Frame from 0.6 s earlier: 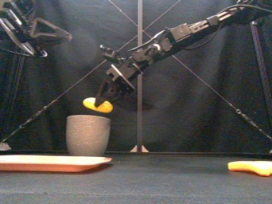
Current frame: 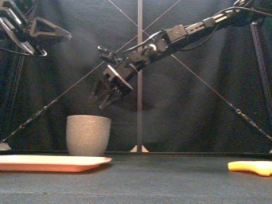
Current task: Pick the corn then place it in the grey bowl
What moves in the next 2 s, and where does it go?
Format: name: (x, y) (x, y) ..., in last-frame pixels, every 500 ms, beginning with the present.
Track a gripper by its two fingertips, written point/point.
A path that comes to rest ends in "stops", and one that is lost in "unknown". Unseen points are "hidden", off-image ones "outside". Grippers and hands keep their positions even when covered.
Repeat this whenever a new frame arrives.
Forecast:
left gripper: (71, 35)/(69, 39) (69, 30)/(67, 34) (68, 28)/(67, 32) stops
right gripper: (90, 104)/(101, 108) (129, 51)/(132, 53) (173, 23)/(173, 26) (201, 20)/(201, 23) (203, 22)/(203, 25)

